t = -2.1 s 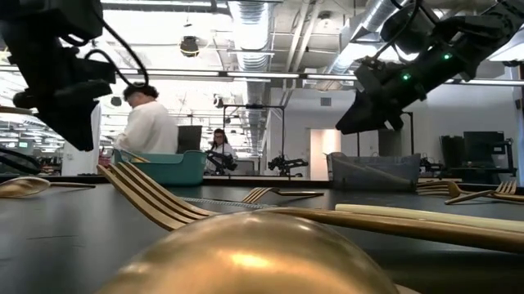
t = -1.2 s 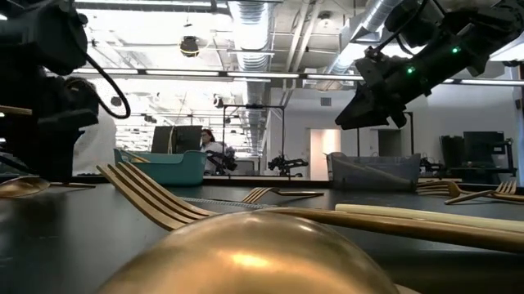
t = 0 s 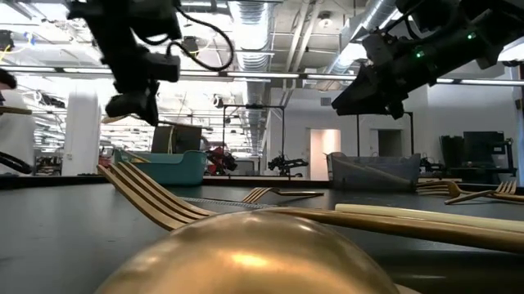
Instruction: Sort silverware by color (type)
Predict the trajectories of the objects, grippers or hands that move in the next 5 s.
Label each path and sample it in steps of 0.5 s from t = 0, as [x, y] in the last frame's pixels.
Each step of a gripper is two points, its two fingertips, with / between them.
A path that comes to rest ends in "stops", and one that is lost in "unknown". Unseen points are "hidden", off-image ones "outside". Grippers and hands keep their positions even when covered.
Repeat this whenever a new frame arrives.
gold spoon: [146, 122] [147, 133] [156, 142] hidden hidden hidden hidden hidden hidden hidden hidden
gold fork: [280, 194] [280, 194] [280, 194] [280, 194] [280, 194] [280, 194] [280, 194] [281, 194] [285, 192] [247, 126] [245, 83]
left gripper: [156, 125]/[153, 126] [154, 136]/[150, 137] [168, 151]/[158, 152] [177, 133]/[167, 134] [200, 97]/[197, 101] [222, 105]/[219, 112] [213, 114]/[210, 121] [205, 123]/[201, 128] [205, 124]/[201, 130] [202, 128]/[194, 137] [222, 83]/[217, 95]
right gripper: [332, 105]/[338, 114] [330, 100]/[336, 110] [331, 96]/[336, 108] [338, 103]/[342, 114] [352, 129]/[357, 137] [354, 151]/[359, 157] [298, 148]/[303, 153] [275, 191]/[283, 200] [269, 190]/[274, 195] [230, 112]/[234, 117] [230, 60]/[233, 66]

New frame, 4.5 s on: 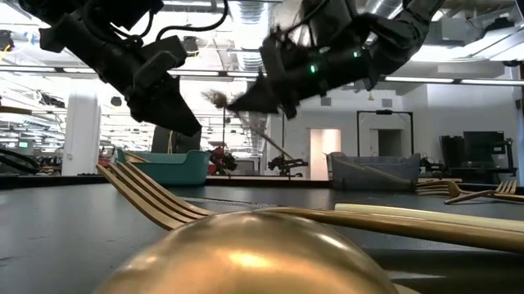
gold fork: [244, 121] [245, 80] [246, 47] [246, 45] [233, 48] [160, 72] [55, 109] [7, 119] stops
left gripper: [201, 128]/[194, 137] [224, 80]/[219, 92] [241, 35]/[240, 50] [248, 28]/[248, 42] [244, 49]/[243, 59] outside outside outside outside outside outside
right gripper: [227, 106]/[232, 111] [230, 57]/[234, 63] [232, 18]/[235, 24] [233, 12]/[236, 19] [233, 8]/[235, 16] [233, 24]/[236, 33] [234, 53]/[238, 63] [234, 65]/[238, 75] [234, 67]/[237, 79] [234, 72]/[236, 86] [234, 72]/[236, 87]

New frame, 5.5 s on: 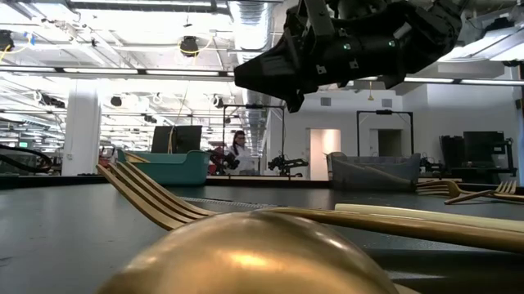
gold fork: [470, 193] [470, 193] [470, 193] [470, 193] [470, 193] [470, 193] [471, 193] [471, 193] [396, 140] [311, 81] [262, 58]
left gripper: outside outside outside outside outside [120, 68]/[118, 82] [152, 73]/[148, 86] [193, 80]/[186, 90] [236, 75]/[228, 85] [275, 64]/[267, 75] [279, 49]/[274, 60]
right gripper: [234, 69]/[236, 84] [234, 70]/[236, 85] [234, 70]/[236, 85] [239, 75]/[242, 88] [248, 83]/[253, 94] [358, 119]/[364, 123] [414, 155]/[419, 158] [449, 190]/[454, 192] [379, 129]/[384, 133] [294, 49]/[298, 56] [257, 6]/[259, 14]

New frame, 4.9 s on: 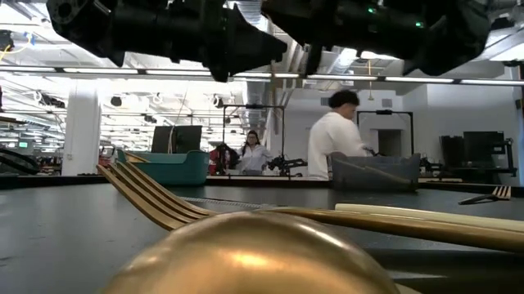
gold fork: [273, 59] [221, 57] [61, 3] [20, 70] [13, 99] hidden hidden hidden hidden hidden hidden
gold fork: [489, 196] [489, 196] [489, 196] [489, 196] [489, 196] [489, 196] [489, 196] [489, 196] [489, 196] [456, 195] [374, 167]
left gripper: [287, 47]/[282, 58] [248, 60]/[245, 69] outside outside outside outside [74, 34]/[79, 54] [122, 82]/[122, 96] [147, 104]/[142, 113] [175, 108]/[168, 115] [203, 90]/[196, 97]
right gripper: [261, 6]/[264, 13] [239, 7]/[239, 20] [234, 37]/[236, 55] [235, 46]/[237, 64] [250, 60]/[254, 76] [320, 105]/[327, 114] [441, 169]/[450, 168] [485, 195]/[494, 198] [488, 196]/[495, 200] [453, 194]/[459, 197] [370, 165]/[375, 169]

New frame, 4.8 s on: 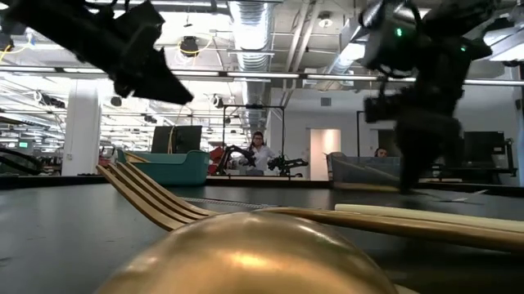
gold fork: [406, 191] [326, 131] [246, 72] [232, 70] [234, 69] [236, 63] [220, 63] [201, 64] [182, 65] [54, 28] [16, 76]
left gripper: [193, 97]/[186, 104] [217, 78]/[212, 87] [242, 60]/[237, 71] [232, 60]/[231, 73] [232, 42]/[230, 54] [232, 36]/[232, 51] [219, 43]/[218, 56] [201, 53]/[200, 64] [184, 63]/[183, 71] [87, 5]/[79, 12] [8, 78]/[4, 83]
right gripper: [402, 190]/[407, 194] [322, 128]/[326, 133] [242, 65]/[245, 73] [230, 62]/[232, 70] [232, 55]/[234, 62] [232, 58]/[235, 65] [233, 63]/[236, 71] [234, 69]/[238, 78] [235, 74]/[239, 84] [237, 85]/[242, 95] [240, 101]/[245, 110]

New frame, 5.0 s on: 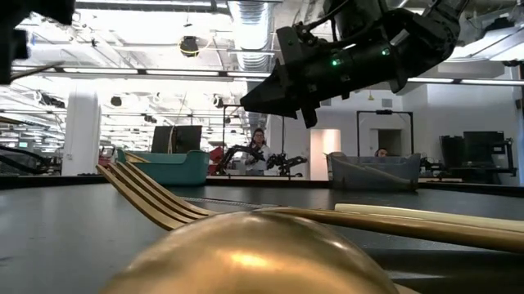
cream plastic utensil: hidden hidden hidden hidden hidden hidden hidden hidden hidden [504, 140] [445, 121]
left gripper: [8, 78]/[4, 83] [7, 93]/[2, 96] [84, 81]/[80, 87] [161, 69]/[158, 78] [212, 64]/[209, 74] [217, 70]/[213, 78] [218, 72]/[214, 79] [217, 74]/[213, 82] [216, 77]/[212, 86] stops
right gripper: [240, 101]/[245, 110] [240, 102]/[245, 111] [315, 117]/[320, 123] [389, 132]/[395, 136] [434, 140]/[440, 143] outside outside outside outside [518, 145]/[522, 149] [438, 116]/[445, 120]

